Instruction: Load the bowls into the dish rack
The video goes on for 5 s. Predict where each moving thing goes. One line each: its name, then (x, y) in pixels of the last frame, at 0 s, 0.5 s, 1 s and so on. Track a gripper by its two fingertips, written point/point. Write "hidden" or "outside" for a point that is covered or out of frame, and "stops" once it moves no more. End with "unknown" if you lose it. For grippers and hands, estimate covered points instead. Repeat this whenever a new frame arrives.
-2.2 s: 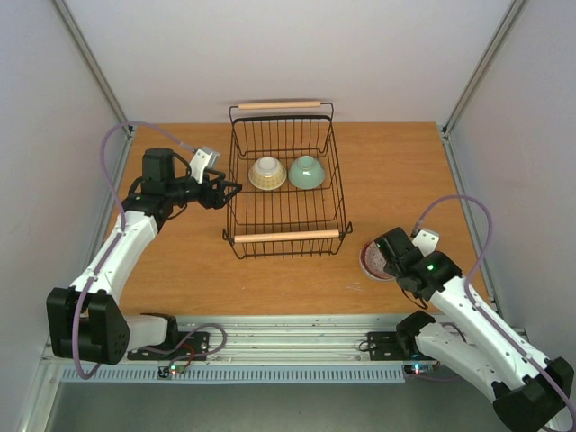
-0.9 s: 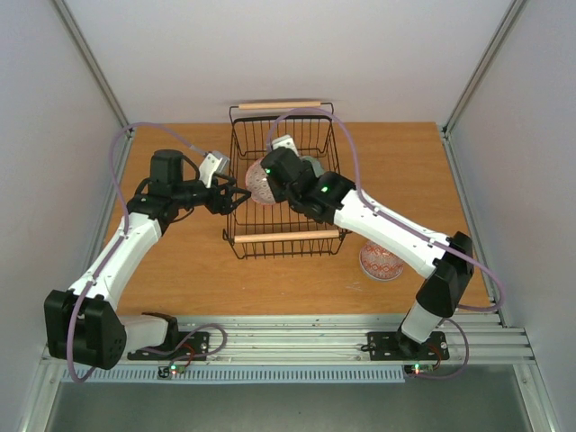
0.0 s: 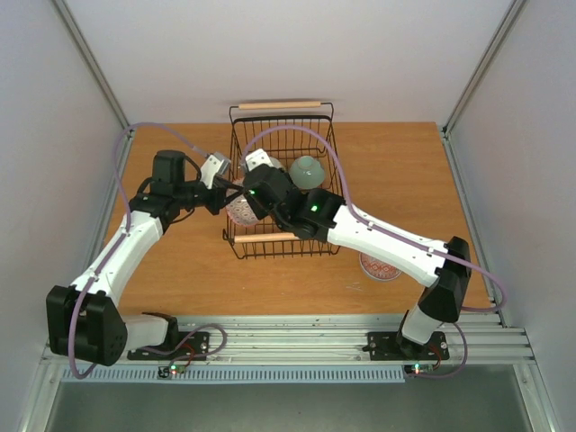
white dotted bowl with red rim: (246, 202) (241, 198) (241, 196) (244, 193) (267, 169) (292, 166) (300, 180) (300, 187) (305, 186) (317, 185) (318, 188)
black wire dish rack: (285, 185) (285, 185) (285, 185) (285, 185) (285, 185) (285, 185) (285, 185) (287, 184) (292, 183) (300, 183) (300, 183)
pale green bowl: (306, 173) hidden hidden (306, 173) hidden hidden (307, 172) (310, 167) (313, 161) stops
robot's left gripper: (242, 186)/(243, 187) (241, 186)/(241, 187) (240, 184)/(241, 185) (239, 181)/(240, 181) (231, 176)/(242, 187) (223, 172)/(238, 183) stops
robot's right gripper: (245, 184)/(260, 169) (247, 198)/(270, 168) (239, 218)/(257, 191) (238, 211)/(248, 195) (252, 194)/(270, 177) (276, 179)/(290, 160) (290, 191)/(299, 170) (295, 202)/(302, 182) (302, 197)/(307, 178) (315, 199)/(317, 179) (315, 204)/(318, 183)

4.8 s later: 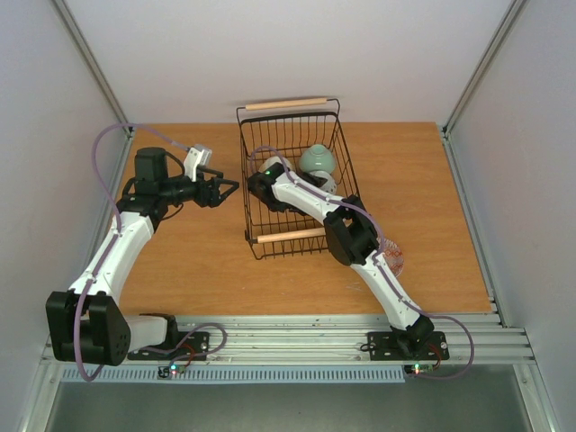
white dotted bowl with red rim: (319, 186) (316, 191) (311, 199) stops
blue zigzag bowl with red interior: (382, 259) (382, 259) (382, 259) (382, 259) (382, 259) (382, 259) (382, 259) (382, 259) (381, 259) (381, 257) (390, 249)
robot's right gripper: (316, 201)/(318, 181) (313, 209)/(316, 183) (307, 214)/(314, 185) (298, 205)/(310, 176) (337, 168)/(370, 151) (390, 214)/(414, 217) (389, 242)/(406, 244) (386, 254)/(400, 256) (387, 257)/(395, 258) (393, 255)/(394, 255) (404, 248)/(404, 248)

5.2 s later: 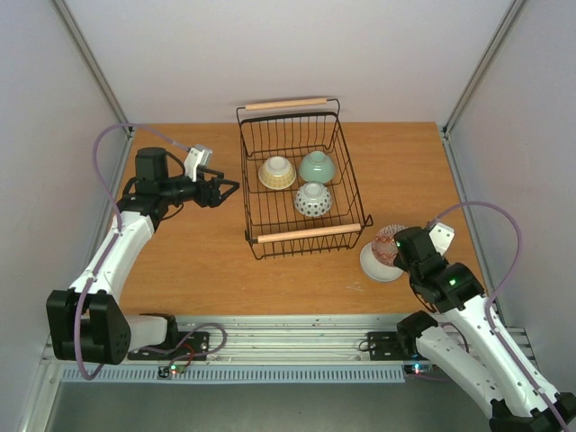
blue zigzag bowl with red interior: (393, 246) (381, 206) (340, 178) (281, 177) (250, 185) (244, 190) (246, 198) (247, 202) (246, 201) (248, 196) (284, 158)
robot's left gripper: (223, 172)/(238, 183) (224, 172)/(239, 184) (225, 173)/(239, 184) (228, 176)/(241, 187) (230, 178)/(243, 189) (234, 182)/(235, 182) (243, 191)/(243, 191) (244, 193)/(244, 194) (242, 192)/(242, 192) (242, 190)/(242, 191) (232, 179)/(242, 189)
robot's right gripper: (410, 241)/(410, 241) (422, 198)/(422, 198) (362, 162)/(362, 162) (289, 162)/(289, 162) (258, 168)/(258, 168) (247, 174)/(247, 174) (246, 184)/(272, 155) (240, 209)/(259, 178) (237, 214)/(255, 186) (238, 210)/(251, 192) (271, 174)/(289, 155)

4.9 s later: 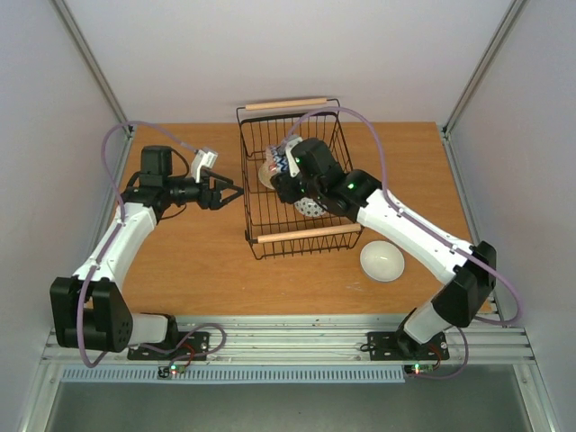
white dotted bowl with red rim: (313, 200) (313, 200) hidden (318, 197) (320, 198) (320, 199) (320, 200) (320, 200) (325, 204) (342, 223) (344, 225)
blue zigzag bowl with red interior: (284, 158) hidden hidden hidden (280, 205) (277, 211) (271, 212) (270, 212) (274, 216) (289, 234) (292, 236)
plain white bowl: (382, 261) (382, 261) (382, 261) (382, 261) (382, 261) (382, 261) (382, 261) (382, 261) (386, 264) (405, 278) (408, 280)
black wire dish rack: (300, 183) (300, 183) (300, 183) (300, 183) (300, 183) (300, 183) (300, 183) (300, 183) (304, 187) (323, 206) (324, 208)
pale green bowl: hidden (317, 167) (317, 167) (317, 167) (317, 167) (317, 167) (317, 167) hidden (320, 171) (336, 189) (337, 191)
yellow patterned bowl: (276, 173) (276, 173) (276, 173) (276, 173) (276, 173) (276, 173) (276, 173) (276, 173) (280, 177) (295, 194) (296, 196)
robot's left gripper: (233, 180)/(243, 190) (231, 177)/(242, 187) (230, 177)/(241, 187) stops
robot's right gripper: (268, 177)/(286, 159) (281, 188)/(290, 168) (287, 199)/(290, 179) (283, 199)/(285, 178) (273, 213)/(275, 186) (270, 219)/(273, 188) (269, 223)/(274, 191) (298, 179)/(323, 154) (361, 206)/(394, 205) (394, 234)/(428, 246) (383, 227)/(418, 233)

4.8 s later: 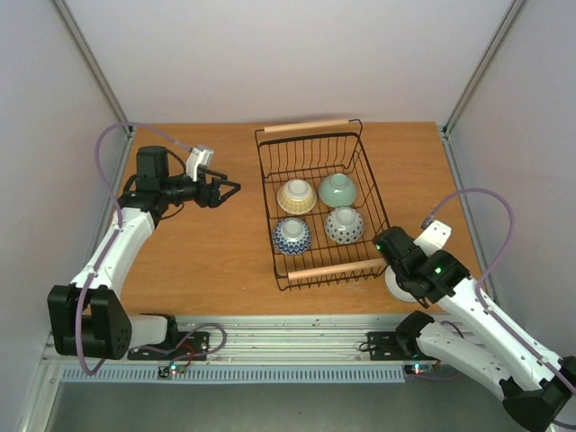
white dotted bowl with red rim: (344, 225) (344, 225) (344, 225) (337, 217) (322, 205) (313, 198) stops
blue zigzag bowl with red interior: (292, 236) (292, 236) (292, 236) (287, 228) (272, 212) (263, 202) stops
black wire dish rack: (324, 208) (324, 208) (324, 208) (316, 200) (301, 186) (292, 178) stops
pale green bowl: (337, 191) (337, 191) (337, 191) (329, 183) (318, 172) (311, 166) stops
yellow patterned bowl: (296, 196) (296, 196) (296, 196) (290, 189) (278, 175) (272, 167) stops
robot's right gripper: (392, 234)/(426, 244) (398, 221)/(435, 230) (420, 245)/(455, 262) (400, 244)/(435, 255) (361, 230)/(394, 233) (389, 249)/(422, 260) (399, 266)/(430, 281) (377, 261)/(394, 264) (371, 265)/(374, 266) (349, 259)/(351, 259) (333, 254)/(350, 251)

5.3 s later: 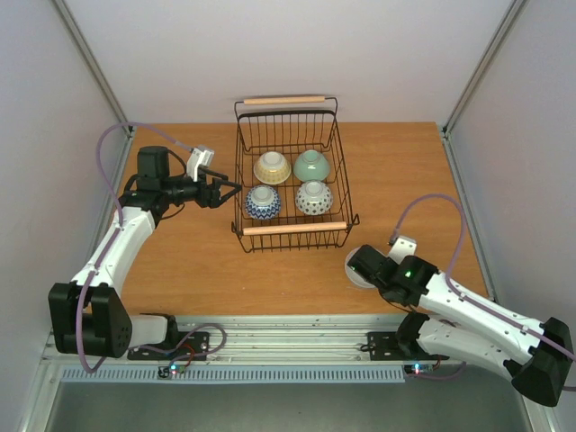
plain white bowl: (366, 267) (366, 267) (363, 269) (388, 238) (349, 197) (297, 186) (244, 188) (237, 193) (239, 199) stops
robot's left gripper: (227, 175)/(240, 186) (227, 175)/(240, 186) (227, 175)/(240, 186) (228, 175)/(240, 186) (231, 178)/(241, 189) (232, 179)/(242, 190) (233, 180)/(244, 190) (233, 185)/(235, 186) (243, 190)/(245, 191) stops
robot's right gripper: (366, 261)/(386, 263) (372, 271)/(390, 273) (372, 271)/(372, 271) (401, 246)/(401, 246) (365, 186)/(365, 186) (288, 163)/(289, 162) (257, 172)/(257, 172) (242, 178)/(248, 173) (246, 192)/(266, 169) (237, 207)/(252, 182) (237, 206)/(247, 189)

